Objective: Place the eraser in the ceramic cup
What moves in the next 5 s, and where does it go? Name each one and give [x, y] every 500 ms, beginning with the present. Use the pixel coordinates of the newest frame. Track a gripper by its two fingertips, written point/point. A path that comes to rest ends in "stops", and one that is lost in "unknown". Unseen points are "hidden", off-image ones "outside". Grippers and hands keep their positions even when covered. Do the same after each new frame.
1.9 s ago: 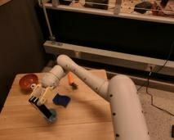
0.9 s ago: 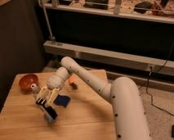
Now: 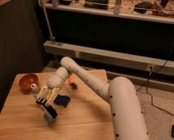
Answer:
black eraser: [47, 108] [47, 108] [46, 106] [46, 105] [45, 106] [44, 107] [44, 109] [43, 109] [42, 108] [42, 108] [37, 107]
robot's right gripper: [42, 103]/[41, 102] [42, 103]/[41, 102] [41, 100]/[40, 99] [41, 99]/[40, 98] [40, 100]/[39, 99] [39, 101]/[38, 101] [42, 106]/[34, 102] [42, 106]/[34, 102] [42, 106]/[34, 102] [42, 106]/[33, 102] [37, 106]/[27, 101]

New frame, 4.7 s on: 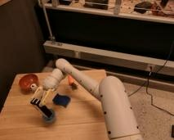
black eraser: [41, 108] [35, 107] [32, 105] [31, 105] [35, 107] [39, 109] [42, 108] [45, 107] [44, 108] stops
robot's right gripper: [40, 106]/[32, 102] [34, 105]/[25, 101] [30, 104]/[20, 100] [31, 103]/[20, 99] [35, 106]/[25, 102] [39, 108]/[28, 104] [42, 106]/[32, 103] [45, 105]/[35, 101] [43, 106]/[34, 103] [42, 108]/[33, 105] [44, 107]/[34, 104]

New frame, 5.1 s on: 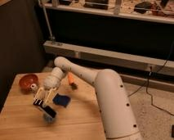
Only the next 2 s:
robot's right gripper: [44, 107]/[34, 104] [42, 106]/[33, 103] [42, 106]/[34, 103] [47, 106]/[30, 100] [48, 106]/[30, 100]

